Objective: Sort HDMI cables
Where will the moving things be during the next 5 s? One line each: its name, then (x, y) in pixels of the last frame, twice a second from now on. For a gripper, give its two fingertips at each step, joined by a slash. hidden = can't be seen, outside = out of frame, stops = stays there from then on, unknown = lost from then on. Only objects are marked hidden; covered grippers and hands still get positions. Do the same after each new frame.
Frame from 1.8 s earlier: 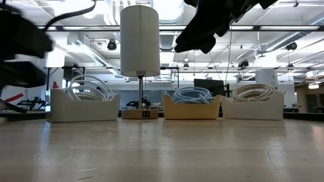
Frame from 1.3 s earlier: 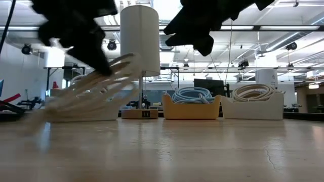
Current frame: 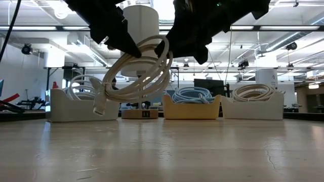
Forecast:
coiled beige cable: (134, 75) (142, 76) (151, 77) (183, 78) (215, 79) (247, 79) (247, 81) (247, 83) (254, 85) (257, 90) (257, 91)
robot's left gripper: (140, 53)/(140, 53) (140, 54)/(141, 54) (140, 53)/(142, 56) (138, 23)/(144, 28) (137, 28)/(143, 33) (138, 30)/(144, 34) (138, 31)/(144, 36) (138, 31)/(144, 36) (138, 31)/(144, 36) (140, 34)/(146, 38) (140, 34)/(146, 38)
robot's right gripper: (156, 54)/(159, 58) (161, 61)/(162, 61) (169, 55)/(169, 56) (210, 45)/(210, 45) (245, 34)/(245, 34) (253, 62)/(253, 62) (253, 69)/(253, 68) (254, 73)/(257, 72) (263, 70)/(268, 67) (267, 66)/(272, 61) (257, 51)/(263, 49)

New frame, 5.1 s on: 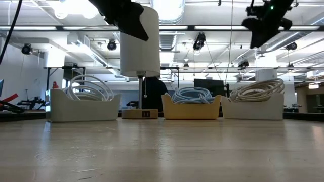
robot's left gripper: (140, 33)/(146, 37) (118, 14)/(123, 11) (102, 19)/(100, 12) (87, 27)/(85, 20) (82, 40)/(80, 34) (84, 50)/(82, 46) (84, 52)/(83, 50) stops
robot's right gripper: (252, 49)/(258, 48) (242, 30)/(243, 32) outside (280, 2)/(274, 5) (277, 13)/(272, 16) (269, 39)/(265, 42) (266, 41)/(262, 43) stops

